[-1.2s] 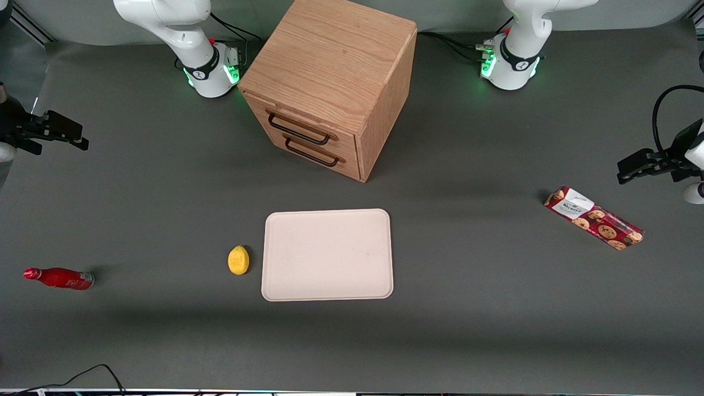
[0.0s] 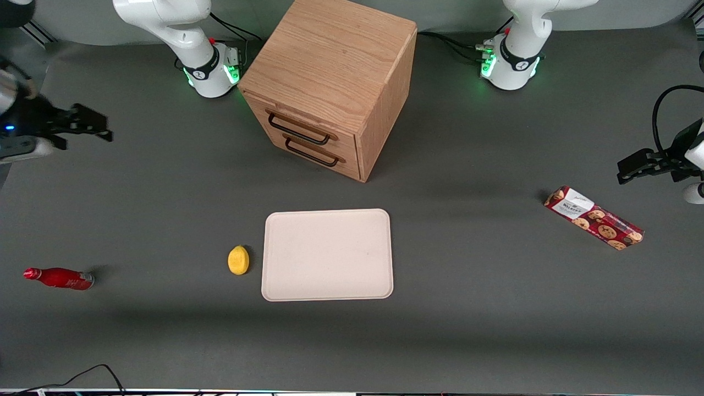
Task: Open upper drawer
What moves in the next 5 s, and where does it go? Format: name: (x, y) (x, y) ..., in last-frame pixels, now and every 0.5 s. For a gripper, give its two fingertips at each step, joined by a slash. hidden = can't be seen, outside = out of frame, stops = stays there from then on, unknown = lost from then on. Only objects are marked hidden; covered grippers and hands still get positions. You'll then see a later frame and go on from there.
wooden upper drawer with black handle: (322, 92) (322, 92) (322, 92) (322, 92) (322, 92) (322, 92) (322, 92) (322, 92) (321, 95) (314, 107) (308, 118)
gripper: (69, 146)/(111, 138) (152, 132)/(191, 113) (210, 123)/(244, 97) (260, 129)/(287, 103) (273, 151)/(298, 127) (282, 149)/(304, 123) (281, 156)/(299, 129) (283, 157)/(302, 131) (282, 161)/(301, 136) (272, 175)/(290, 150) (264, 189)/(282, 163)

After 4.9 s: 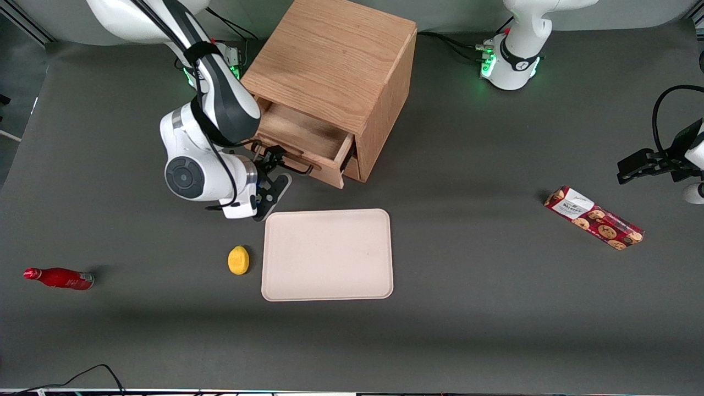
wooden upper drawer with black handle: (309, 117) (303, 128) (296, 140) (289, 151) (285, 157) (282, 162) stops
gripper: (264, 188)/(283, 161) (258, 202)/(275, 175) (250, 216)/(267, 189) (242, 229)/(259, 201) (237, 238)/(252, 209) (234, 244)/(249, 214) (228, 247)/(243, 217) (227, 246)/(241, 215) (216, 239)/(232, 207) (169, 201)/(196, 170) (112, 173)/(151, 160)

